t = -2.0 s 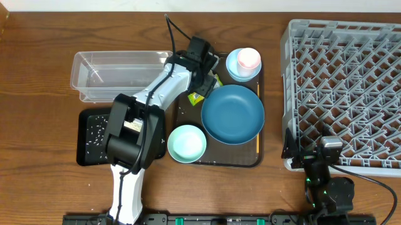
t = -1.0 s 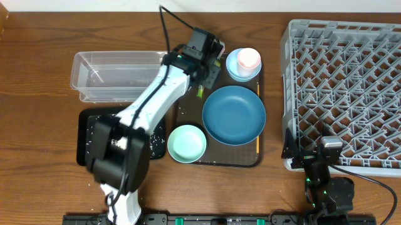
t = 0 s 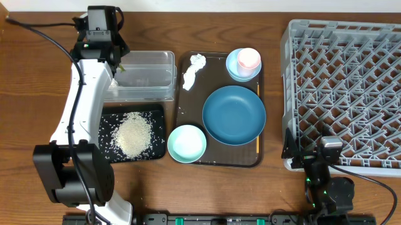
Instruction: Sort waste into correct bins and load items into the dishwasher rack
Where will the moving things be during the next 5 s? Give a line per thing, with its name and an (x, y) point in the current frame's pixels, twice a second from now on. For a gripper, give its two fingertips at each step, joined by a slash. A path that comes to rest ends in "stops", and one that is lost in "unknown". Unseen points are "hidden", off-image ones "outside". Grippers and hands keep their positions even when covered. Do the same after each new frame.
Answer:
long crumpled white napkin: (194, 71) (194, 71) (194, 71) (194, 71) (194, 71) (194, 71) (194, 71) (197, 68) (198, 52) hidden hidden
robot's left gripper: (105, 50)/(107, 49) (99, 58)/(116, 44) (130, 54)/(150, 45) (179, 36)/(201, 38) (186, 50)/(204, 57) (191, 60)/(208, 68) (191, 65)/(206, 73) (198, 67)/(200, 68) (187, 28)/(188, 29) (114, 52)/(115, 51) (103, 63)/(119, 52)

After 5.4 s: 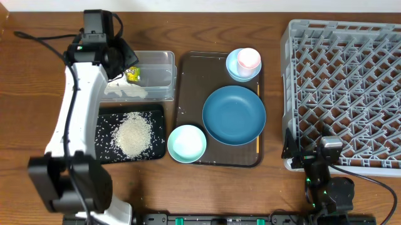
dark blue plate: (234, 115) (234, 115) (234, 115) (234, 115) (226, 110) (217, 105) (212, 102) stops
robot's left gripper: (119, 63)/(131, 55) (165, 64)/(169, 63) (217, 96)/(218, 96) (213, 108)/(214, 108) (207, 102)/(208, 102) (189, 84)/(191, 84) (173, 61)/(195, 60) (119, 80)/(150, 72) (33, 122)/(60, 95) (29, 124)/(56, 96) (30, 125)/(57, 96)
robot's right gripper: (287, 129)/(320, 127) (287, 129)/(320, 127) (287, 129)/(320, 127) (287, 129)/(320, 127) (287, 129)/(320, 127) (287, 129)/(320, 127) (287, 129)/(320, 127) (287, 129)/(320, 127) (287, 129)/(320, 127) (288, 125)/(318, 121) (307, 132)/(328, 117)

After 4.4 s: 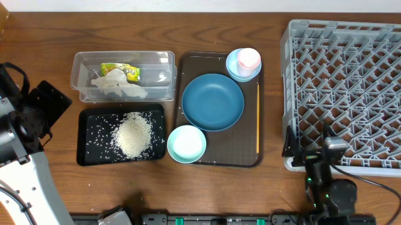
robot's right gripper: (289, 125)/(322, 123) (304, 130)/(326, 117) (310, 105)/(338, 93) (264, 67)/(299, 63) (234, 97)/(262, 89) (235, 115)/(256, 110) (252, 103)/(273, 103) (249, 98)/(265, 98) (245, 105)/(259, 105) (245, 106)/(258, 106) (256, 107)/(256, 107)

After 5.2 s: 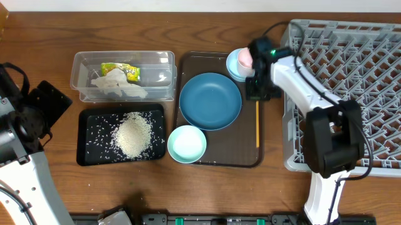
wooden chopstick: (257, 111) (292, 83) (310, 69) (305, 62) (295, 74) stops
robot's right gripper: (258, 98)/(258, 98) (297, 65)/(297, 65) (313, 51)/(313, 51) (305, 49)/(305, 49) (294, 53)/(311, 54) (297, 47)/(310, 48) (248, 58)/(267, 54) (197, 94)/(215, 83) (164, 147)/(177, 130) (160, 164)/(172, 148) (177, 167)/(186, 155)

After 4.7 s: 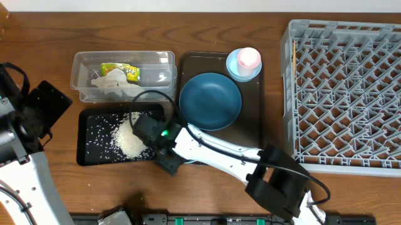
mint green bowl: (187, 144) (189, 144) (190, 144) (195, 124) (257, 79) (339, 49) (370, 62) (382, 70) (375, 73) (377, 77) (375, 86)
robot's right gripper: (170, 167)/(182, 152) (177, 163)/(183, 156) (182, 160)/(182, 160) (174, 143)/(174, 143) (249, 74)/(249, 74) (339, 45)/(339, 45) (384, 58)/(384, 58) (392, 67)/(392, 67) (382, 69)/(382, 69) (385, 78)/(385, 78) (390, 83)/(391, 87)

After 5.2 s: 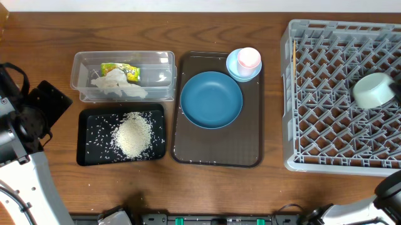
mint green bowl: (373, 91) (369, 102) (368, 104) (368, 104) (368, 105) (368, 104) (368, 108) stops
robot's right gripper: (394, 84)/(398, 94) outside (396, 77)/(398, 80) (379, 95)/(379, 95) (389, 94)/(389, 94) (390, 93)/(390, 93) (376, 106)/(376, 106) (375, 70)/(386, 79) (262, 51)/(285, 50) (174, 105)/(195, 82) (179, 123)/(188, 110)

